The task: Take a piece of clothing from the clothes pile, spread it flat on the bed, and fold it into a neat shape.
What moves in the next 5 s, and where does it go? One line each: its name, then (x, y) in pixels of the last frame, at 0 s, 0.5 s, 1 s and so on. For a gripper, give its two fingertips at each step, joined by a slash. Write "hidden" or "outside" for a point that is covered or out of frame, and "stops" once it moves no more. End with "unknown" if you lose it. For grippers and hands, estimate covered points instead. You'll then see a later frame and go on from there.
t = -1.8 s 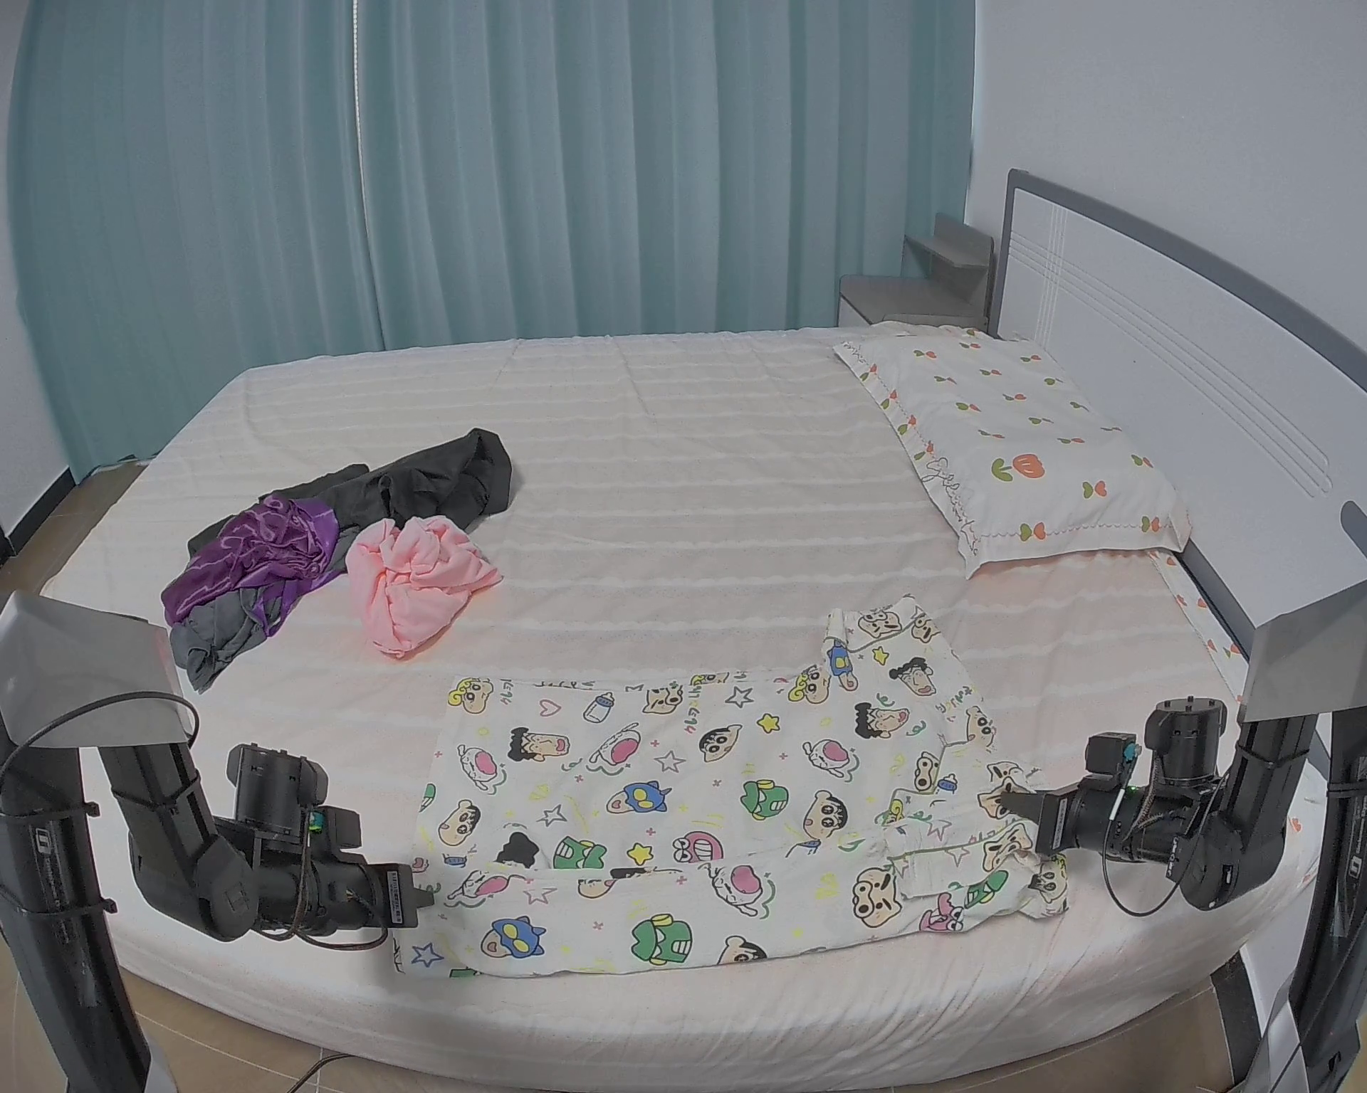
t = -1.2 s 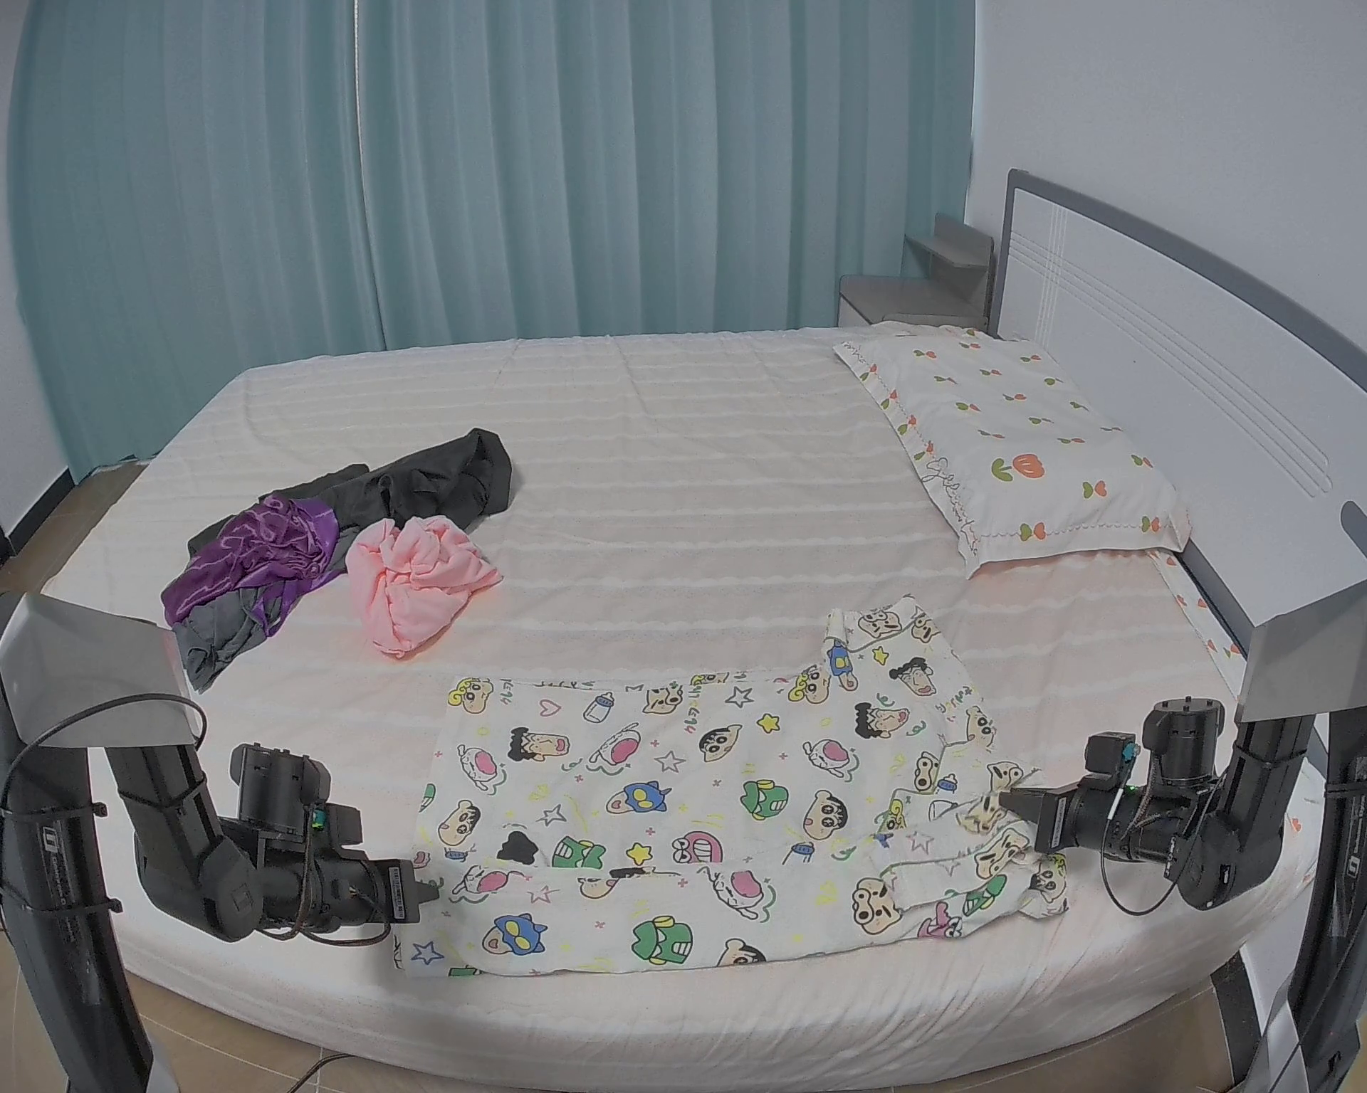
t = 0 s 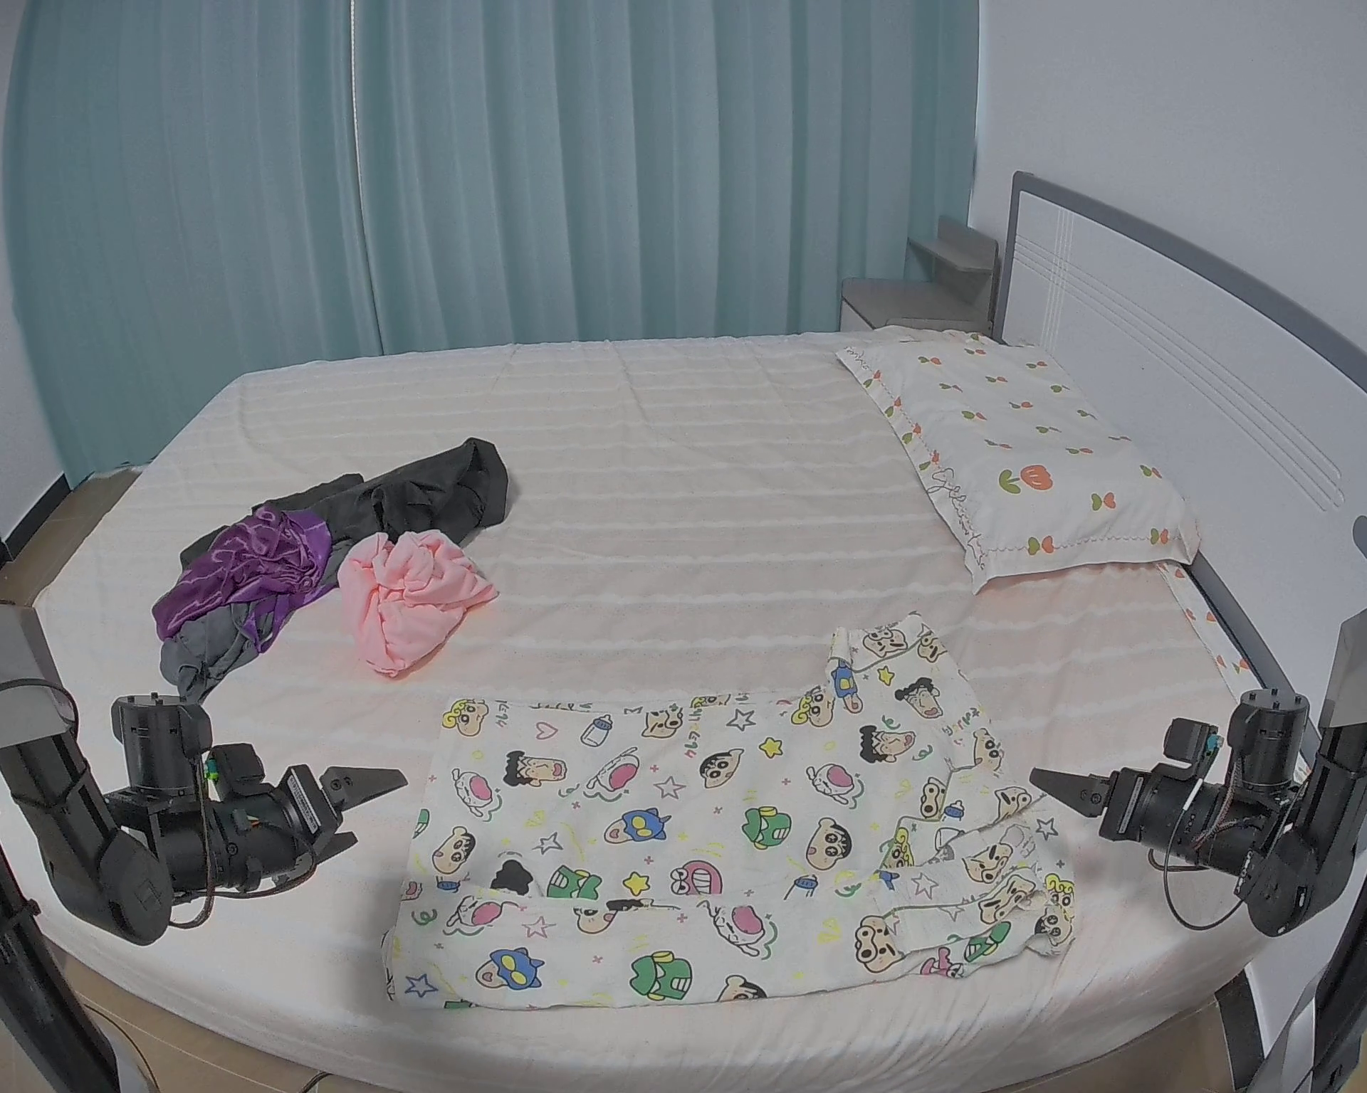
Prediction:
white cartoon-print shirt: (737, 841) (737, 860) (737, 886) stops
robot's left gripper: (353, 838)/(400, 781) (368, 850)/(417, 795) (373, 857)/(423, 803) (377, 776)/(439, 733) (433, 732)/(495, 697) (461, 747)/(526, 719) (488, 730)/(491, 729) (460, 700)/(463, 698) (438, 687)/(441, 685) (449, 710)/(451, 708) (458, 732)/(461, 731)
robot's right gripper: (1034, 774)/(1088, 781) (1031, 782)/(1086, 788) (1020, 794)/(1075, 797) (1008, 791)/(1068, 795) (1010, 782)/(1073, 794) (1000, 778)/(1063, 791) (972, 712)/(1036, 731) (949, 673)/(1013, 698) (938, 680)/(1003, 702) (922, 703)/(975, 716) (943, 717)/(946, 718)

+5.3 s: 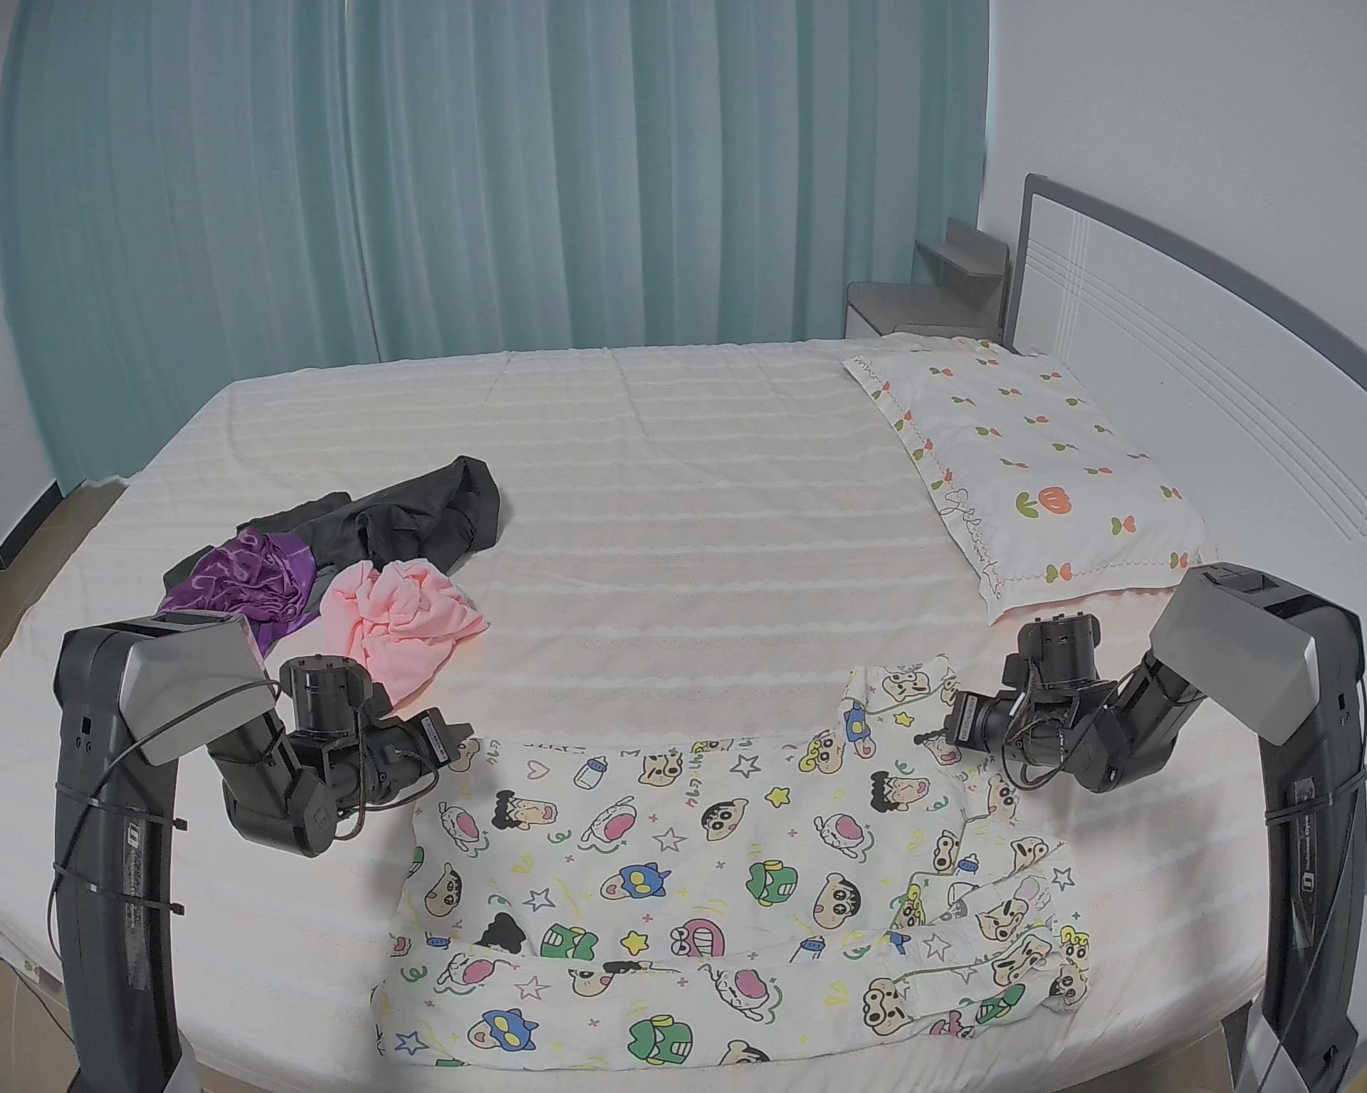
robot's left gripper: (450, 734)/(473, 722) (428, 733)/(487, 702) (462, 747)/(522, 720) (491, 728)/(495, 726) (475, 706)/(477, 705) (474, 698)/(477, 696) (475, 698)/(478, 697) (471, 701)/(474, 699) (460, 672)/(463, 671) (452, 690)/(456, 688) (444, 698)/(447, 697)
robot's right gripper: (952, 717)/(955, 718) (960, 718)/(963, 719) (957, 711)/(960, 712) (957, 710)/(960, 711) (962, 693)/(965, 693) (961, 697)/(964, 697) (923, 690)/(984, 706) (918, 709)/(949, 716) (939, 698)/(942, 699) (945, 700)/(947, 700) (963, 716)/(965, 716)

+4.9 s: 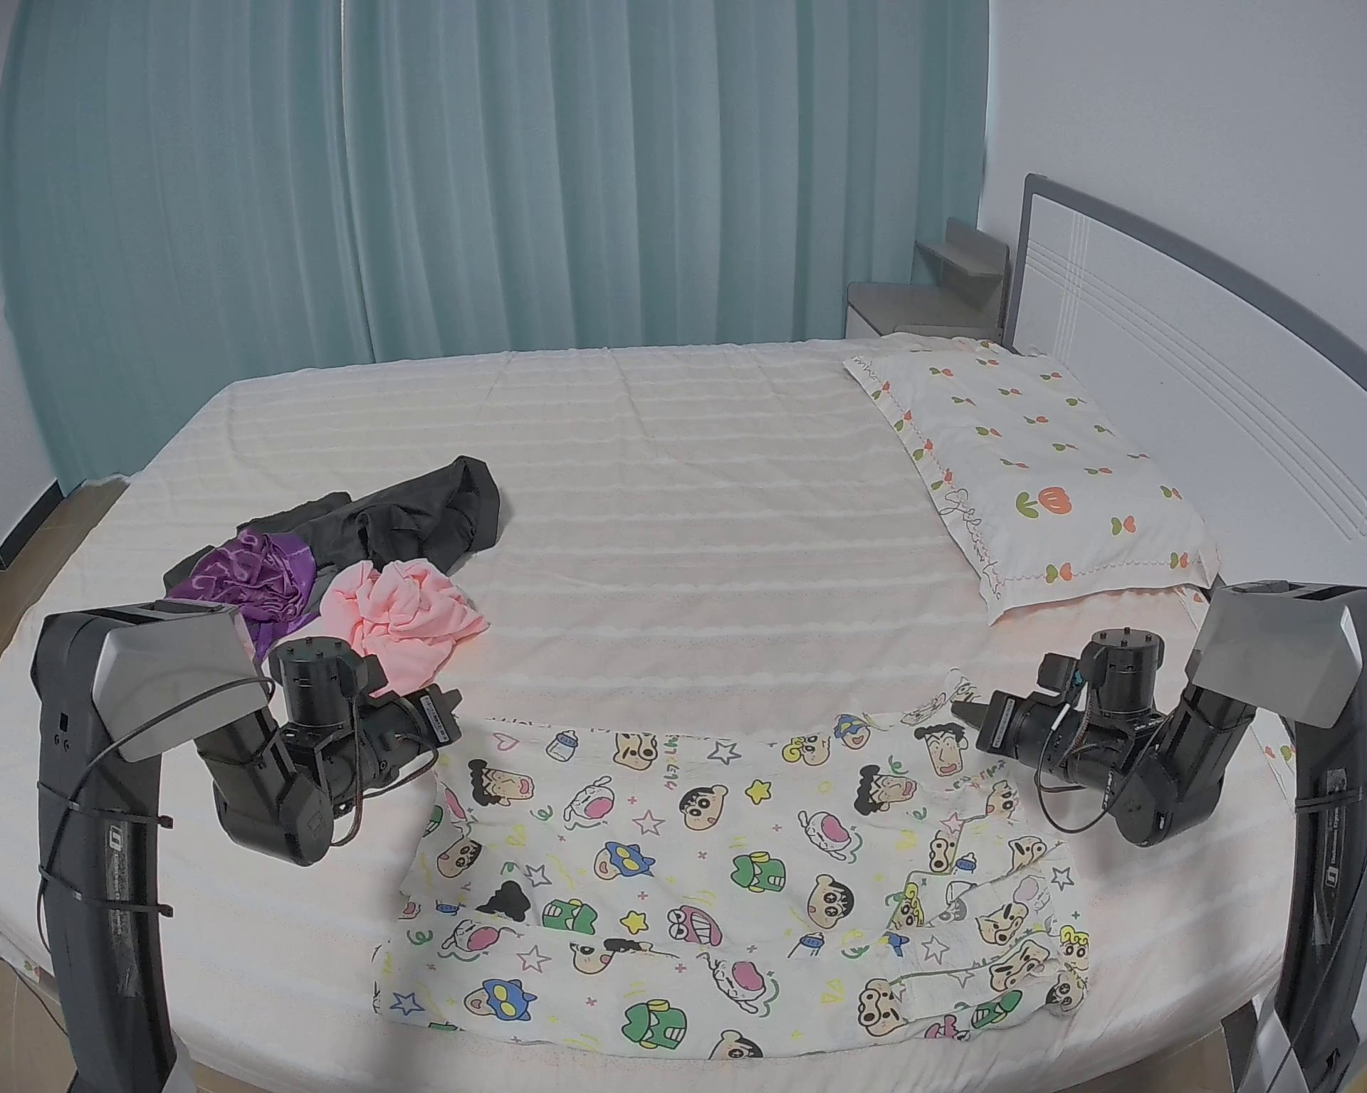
white cartoon-print shirt: (731, 882) (734, 905) (738, 926) (742, 934) stops
robot's left gripper: (449, 697)/(452, 696) (423, 730)/(426, 729) (425, 852)/(429, 852) (423, 901)/(427, 901) (393, 910)/(446, 910) (355, 890)/(407, 850) (349, 869)/(394, 822) stops
robot's right gripper: (958, 710)/(960, 711) (981, 756)/(984, 756) (993, 850)/(995, 849) (1008, 884)/(1011, 883) (996, 884)/(1039, 874) (1000, 811)/(1056, 808) (952, 808)/(1009, 804) (964, 834)/(982, 831) (998, 852)/(1001, 851) (1032, 876)/(1035, 875) (1016, 891)/(1057, 871)

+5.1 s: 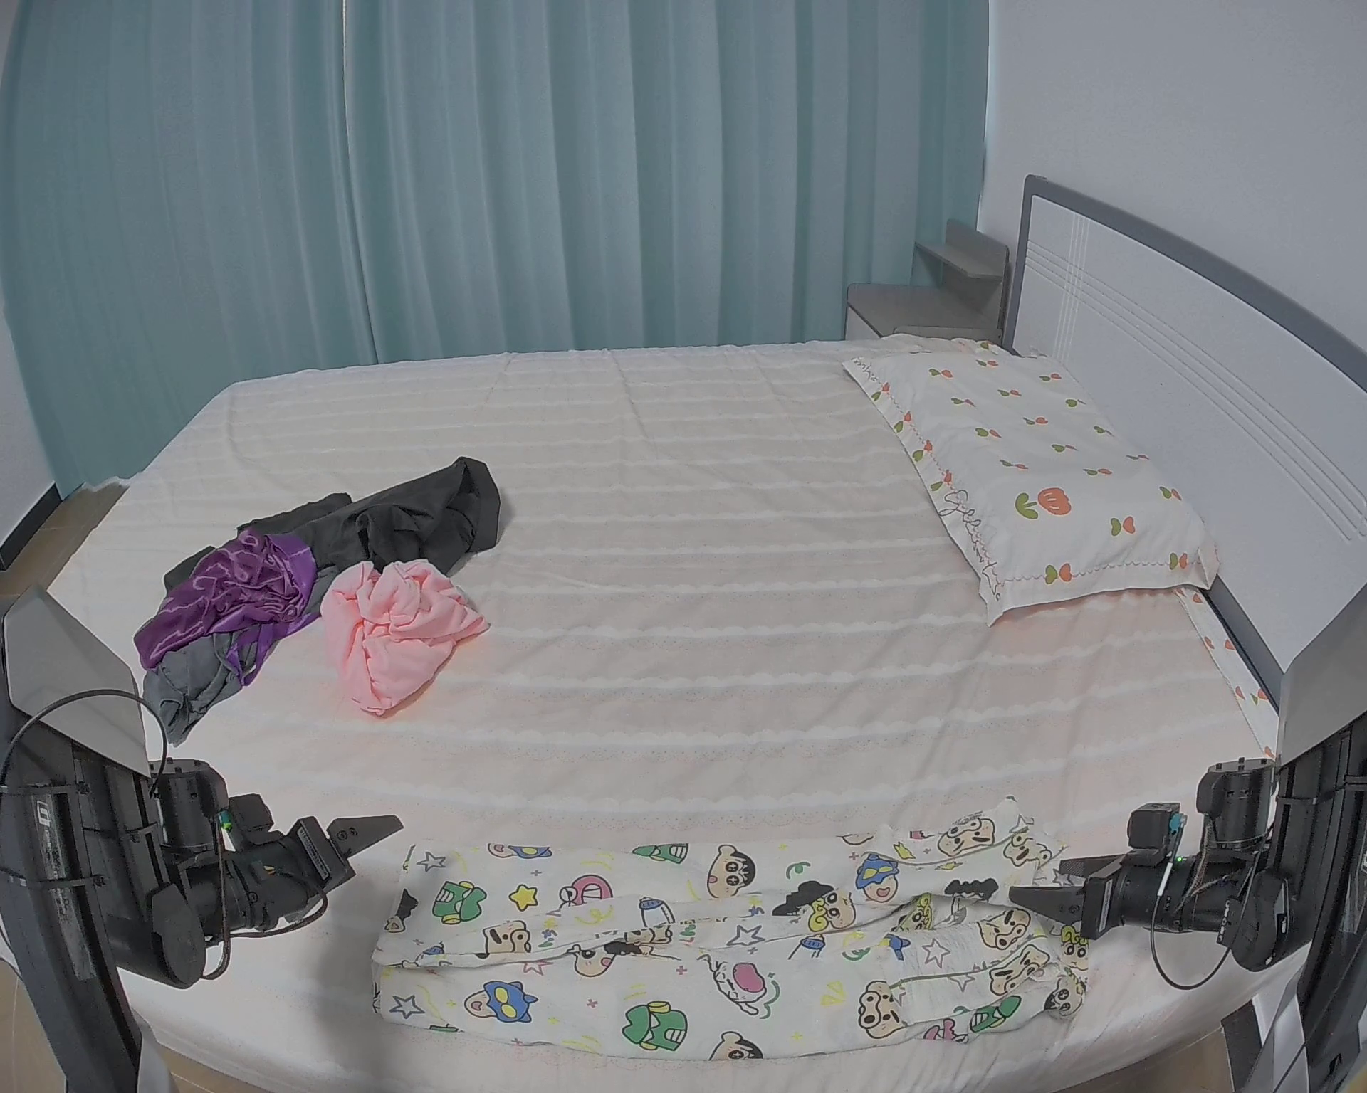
robot's right gripper: (1013, 888)/(1070, 861) (1011, 818)/(1070, 799) (986, 825)/(1007, 819) (1013, 848)/(1015, 846) (1016, 852)/(1019, 850) (1005, 822)/(1066, 803) (920, 802)/(989, 778) (850, 843)/(922, 812) (870, 849)/(901, 835) (872, 827)/(875, 825) (834, 831)/(849, 823)

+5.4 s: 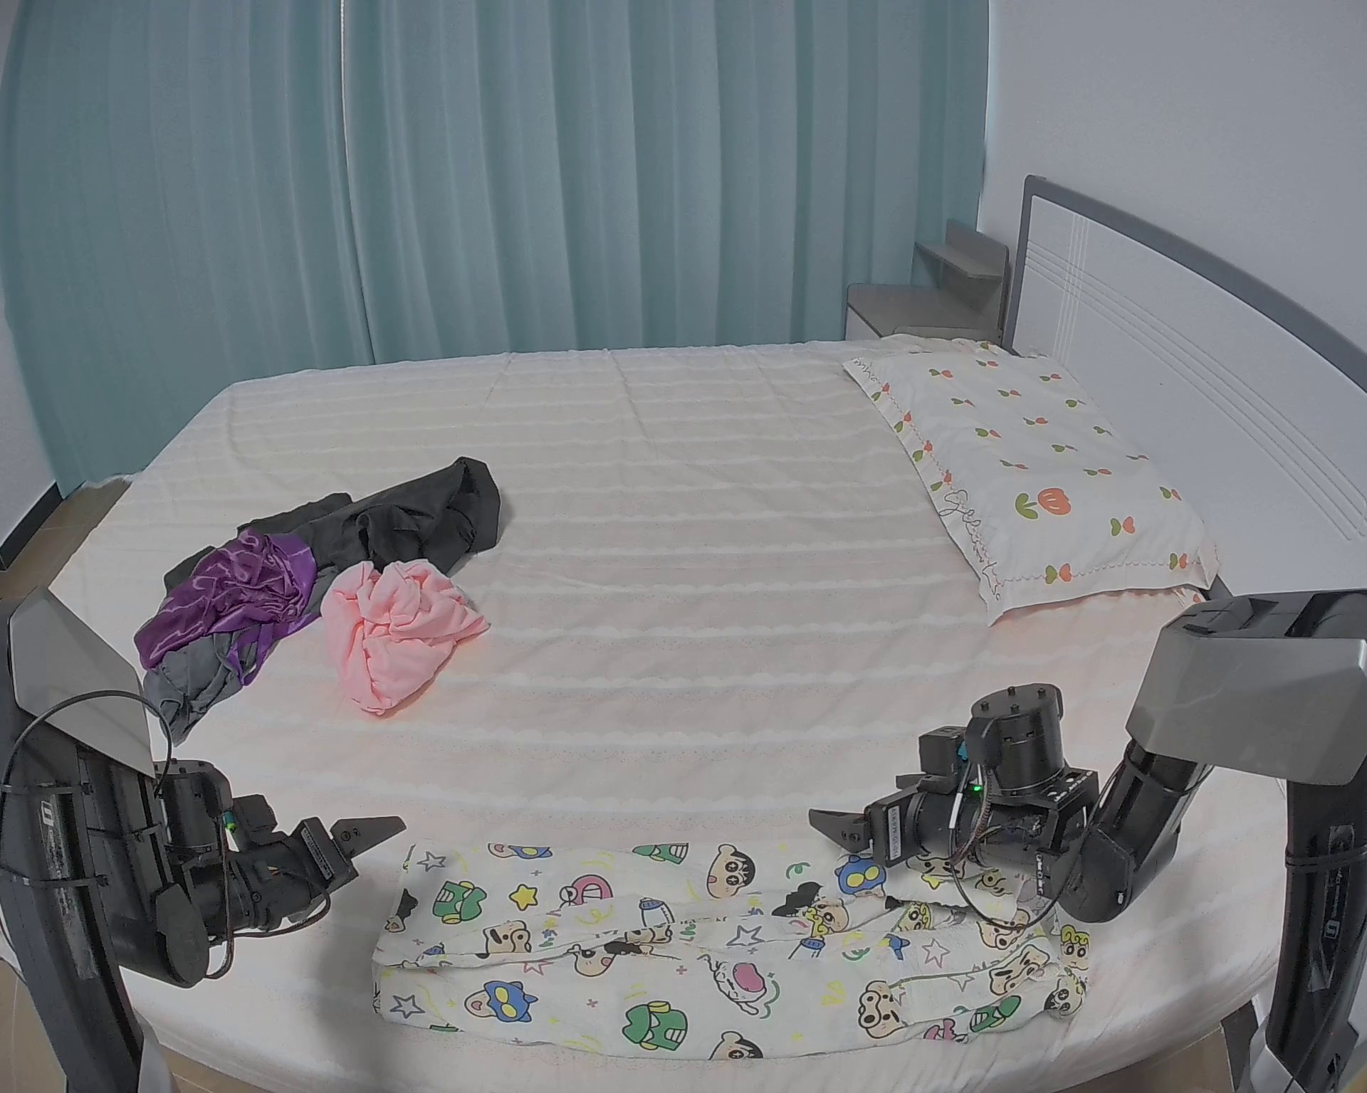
white cartoon-print shirt: (737, 939) (737, 939) (737, 939) (737, 939) (737, 939) (740, 936) (741, 936) (741, 937) (739, 917) (757, 912) (779, 913)
robot's left gripper: (354, 870)/(399, 825) (354, 871)/(400, 825) (354, 872)/(400, 827) (355, 872)/(400, 827) (355, 874)/(401, 829) (356, 876)/(402, 830) (356, 876)/(402, 830) (361, 879)/(408, 834) (368, 891)/(418, 849) (369, 886)/(419, 845) (379, 871)/(430, 833)
robot's right gripper: (825, 807)/(910, 782) (902, 809)/(979, 803) (915, 837)/(990, 831) (931, 847)/(984, 843) (979, 834)/(983, 834) (992, 799)/(995, 799) (969, 784)/(1018, 788) (962, 781)/(1028, 810) (941, 809)/(1003, 849) (929, 825)/(995, 861) (930, 831)/(997, 865)

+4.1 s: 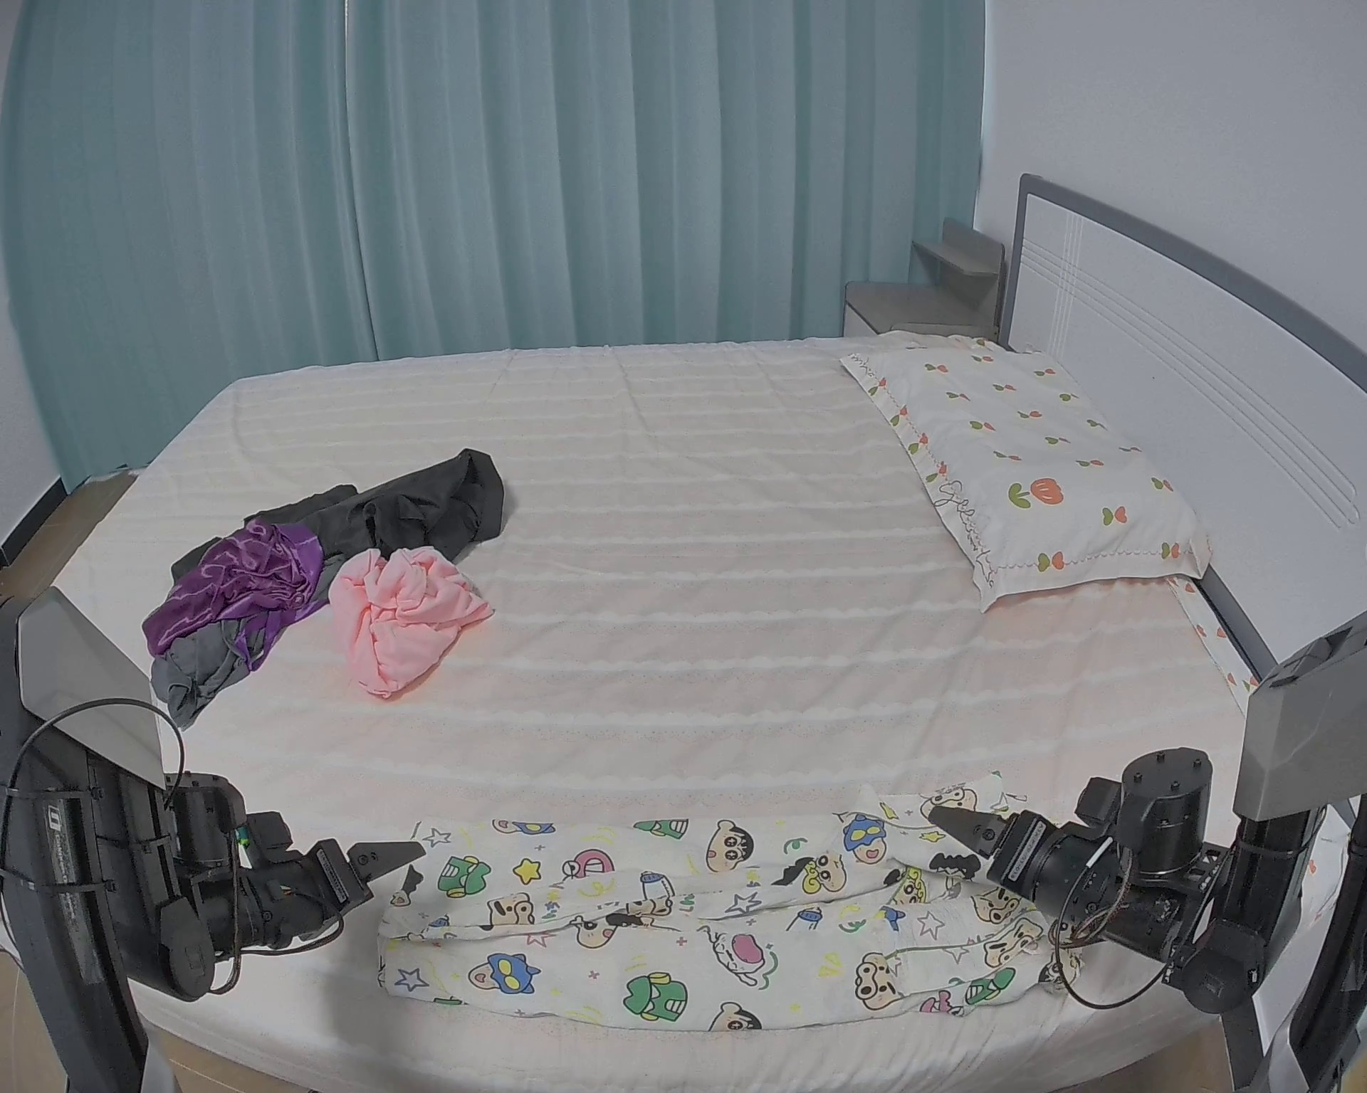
white cartoon-print shirt: (739, 912) (761, 912) (783, 913) (797, 914) (797, 913) (795, 911) stops
robot's left gripper: (369, 891)/(418, 850) (369, 885)/(419, 844) (396, 861)/(449, 826) (447, 869)/(512, 861) (456, 883)/(513, 878) (480, 868)/(483, 868) (484, 814)/(487, 814) (485, 782)/(488, 781) (485, 814)/(488, 814) (424, 837)/(491, 816) (397, 857)/(454, 822)
robot's right gripper: (934, 816)/(998, 854) (930, 828)/(996, 864) (931, 832)/(998, 865) (927, 837)/(996, 870) (923, 846)/(993, 876) (923, 847)/(993, 877) (923, 847)/(993, 877) (923, 843)/(993, 874) (923, 844)/(993, 874) (936, 848)/(1007, 876) (921, 901)/(1000, 917)

